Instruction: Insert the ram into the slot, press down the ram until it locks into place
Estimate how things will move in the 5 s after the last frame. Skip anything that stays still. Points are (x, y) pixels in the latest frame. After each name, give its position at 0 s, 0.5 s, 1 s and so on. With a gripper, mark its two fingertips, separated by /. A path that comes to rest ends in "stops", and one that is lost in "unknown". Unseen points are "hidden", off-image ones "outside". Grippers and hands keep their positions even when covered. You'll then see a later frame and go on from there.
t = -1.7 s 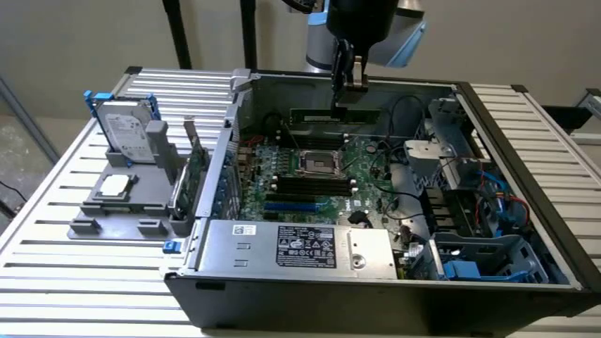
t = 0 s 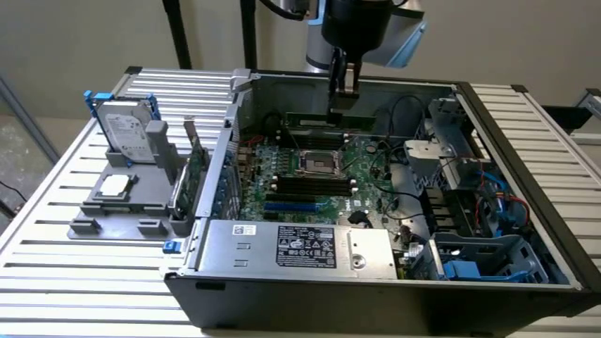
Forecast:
green RAM stick: (331, 121) (329, 125) (327, 130) (325, 135) (323, 140) (322, 146) (321, 151) (320, 156) (319, 161) stops
gripper: (336, 112)/(336, 113) (334, 116)/(334, 117) (332, 120)/(332, 121) (330, 125)/(330, 126) (328, 129)/(328, 131) (326, 135)/(326, 136) (325, 140)/(325, 141) (324, 145)/(324, 147) (323, 150)/(323, 152) stops

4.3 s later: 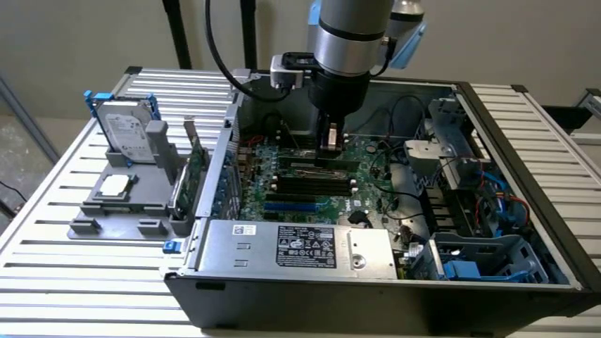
green RAM stick: (318, 164) (318, 165) (318, 166) (318, 167) (317, 168) (317, 170) (317, 172) (317, 174) (316, 176) stops
gripper: (322, 153)/(322, 154) (322, 154)/(322, 156) (322, 154)/(322, 156) (322, 155)/(322, 156) (322, 156)/(322, 157) (321, 159)/(321, 160) (321, 161)/(321, 162) (320, 162)/(320, 164) (320, 164)/(320, 166) stops

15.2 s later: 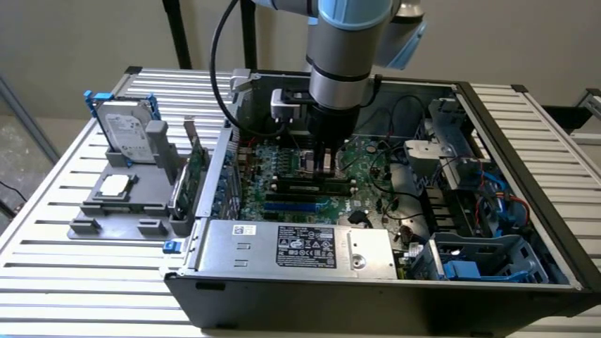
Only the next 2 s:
gripper: (319, 172)/(319, 172) (319, 174)/(319, 174) (320, 167)/(320, 167) (321, 160)/(321, 160) (321, 160)/(321, 160)

